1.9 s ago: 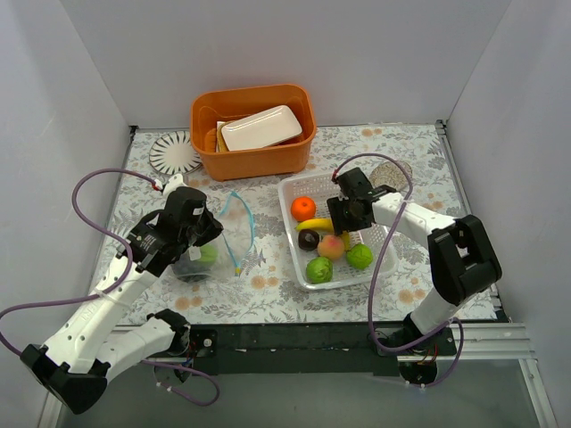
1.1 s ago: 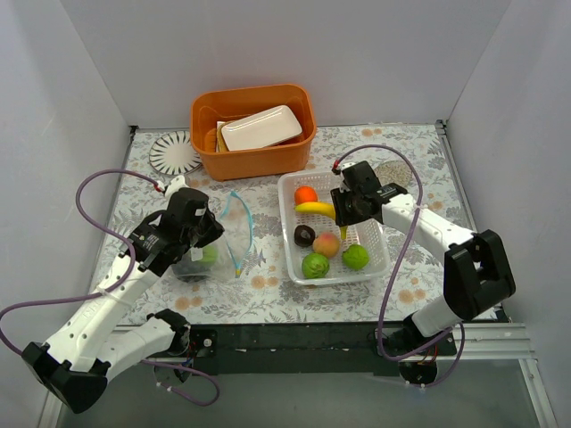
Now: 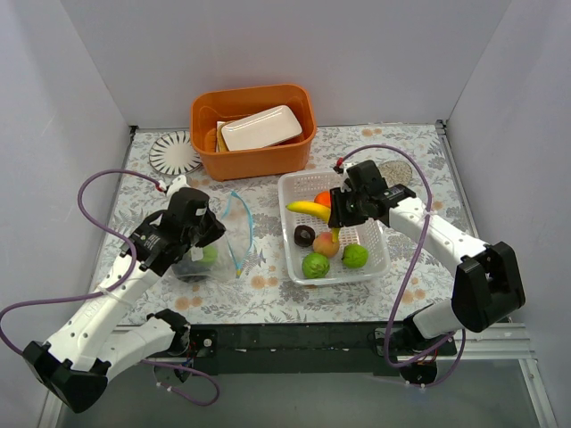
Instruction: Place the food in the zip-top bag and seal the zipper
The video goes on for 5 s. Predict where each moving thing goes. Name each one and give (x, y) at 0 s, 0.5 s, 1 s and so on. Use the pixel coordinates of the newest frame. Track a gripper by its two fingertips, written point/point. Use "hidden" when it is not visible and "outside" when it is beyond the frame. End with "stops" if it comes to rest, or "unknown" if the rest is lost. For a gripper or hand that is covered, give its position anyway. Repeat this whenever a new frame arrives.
yellow banana: (316, 212) (282, 211) (266, 221) (251, 231) (235, 239) (226, 245) stops
robot's left gripper: (222, 227)/(223, 226) (228, 227)/(229, 227) (232, 228)/(233, 227) (235, 228)/(237, 228) (235, 229)/(236, 228) (231, 229)/(233, 228) (222, 223)/(224, 222) stops
robot's right gripper: (329, 224)/(338, 223) (298, 221)/(306, 217) (282, 225)/(290, 219) (266, 233)/(274, 226) (247, 239)/(254, 234) (236, 241)/(246, 234) (276, 208)/(300, 199) (319, 215)/(346, 212) (313, 202)/(339, 200) (314, 207)/(338, 204) (313, 204)/(334, 202)

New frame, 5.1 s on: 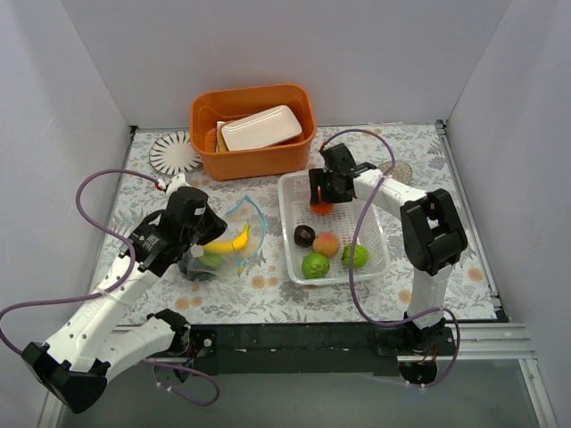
orange fruit: (322, 202) (318, 207) (307, 211) (295, 213) (263, 228) (245, 228) (237, 225) (234, 234) (233, 252) (228, 255) (230, 257)
robot's right gripper: (313, 203)/(333, 201) (310, 208)/(330, 206) (306, 209)/(325, 208) (287, 215)/(303, 212) (254, 233)/(269, 226) (236, 230)/(252, 223) (224, 232)/(238, 223) (224, 231)/(239, 221) (233, 223)/(252, 212) (291, 218)/(317, 213) (320, 242)/(348, 238)

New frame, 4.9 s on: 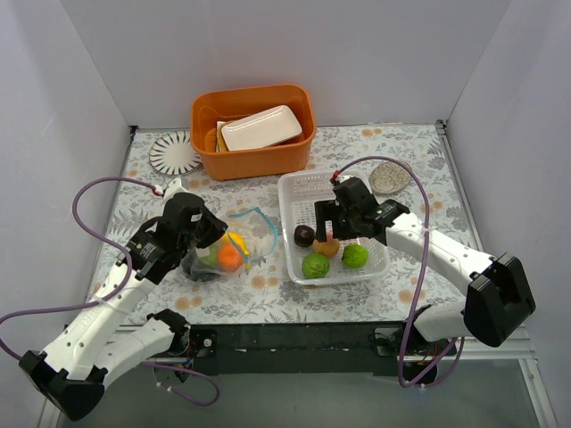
peach: (327, 244) (327, 243) (330, 233) (330, 224) (329, 225) (331, 224) (326, 218) (301, 224) (284, 234) (266, 229) (256, 236)
robot's right gripper: (317, 236)/(344, 233) (319, 249)/(346, 244) (321, 236)/(344, 231) (321, 224)/(346, 219) (317, 223)/(339, 219) (319, 223)/(339, 220) (316, 219)/(335, 211) (295, 226)/(306, 216) (283, 232)/(291, 224) (261, 228)/(272, 220) (250, 234)/(264, 228)

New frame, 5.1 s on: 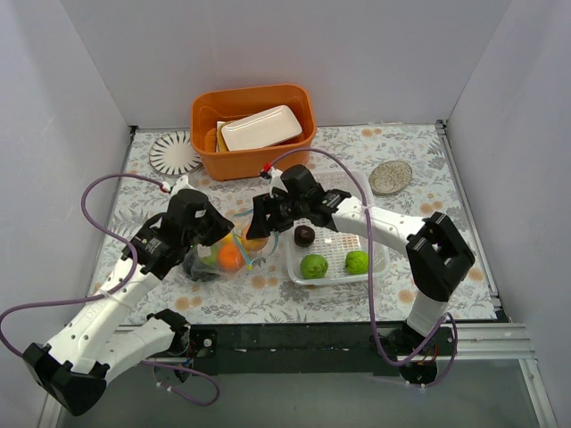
peach: (254, 237) (246, 225) (239, 222) (237, 229) (236, 231) (232, 232) stops
bumpy green fruit: (313, 267) (313, 267) (313, 267) (313, 267) (313, 267) (313, 267) (313, 267) (315, 267) (318, 257) (312, 232) (284, 222)
robot's right gripper: (247, 236)/(262, 230) (238, 224)/(256, 220) (227, 219)/(244, 214) (234, 220)/(254, 213) (280, 205)/(304, 200) (301, 237)/(325, 230) (303, 258)/(325, 249) (303, 272)/(325, 263) (308, 263)/(328, 255) (306, 239)/(327, 233) (274, 229)/(293, 222)

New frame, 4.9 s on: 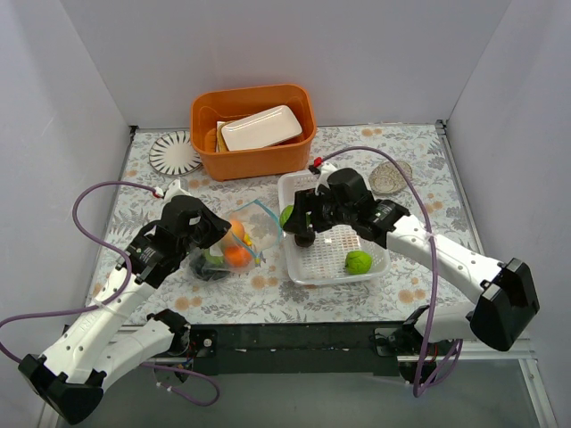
peach: (232, 233) (231, 233) (225, 235) (220, 236) stops
bumpy green fruit: (294, 218) (259, 232) (213, 253) (210, 257) stops
bright green round fruit: (358, 262) (358, 262) (358, 262) (358, 262) (358, 262) (358, 262) (358, 262) (356, 262) (346, 263) (330, 252) (320, 237)
robot's right gripper: (285, 227)/(304, 221) (247, 235)/(264, 227) (231, 260)/(246, 249) (234, 251)/(251, 235) (310, 233)/(339, 224) (324, 255)/(351, 245) (325, 258)/(352, 248) (336, 261)/(363, 250) (336, 270)/(360, 261) (324, 259)/(341, 253) (316, 246)/(332, 241)

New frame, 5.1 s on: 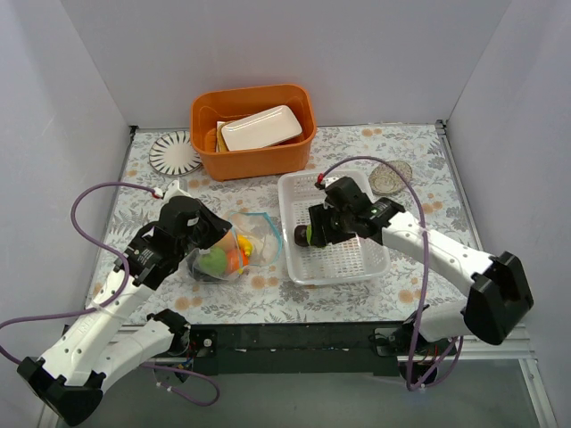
bright green round fruit: (319, 235) (280, 231) (258, 254) stops
dark purple round fruit: (304, 235) (304, 235) (304, 235) (304, 235) (304, 235) (305, 233) (307, 228) (292, 222) (262, 243) (236, 265) (236, 264)
robot's right gripper: (312, 242)/(328, 237) (270, 238)/(283, 231) (258, 238)/(281, 225) (300, 221)/(327, 217) (295, 235)/(320, 229) (298, 235)/(315, 231) (301, 232)/(318, 228) (291, 221)/(307, 217) (259, 244)/(273, 237) (245, 248)/(263, 236) (295, 231)/(319, 227)

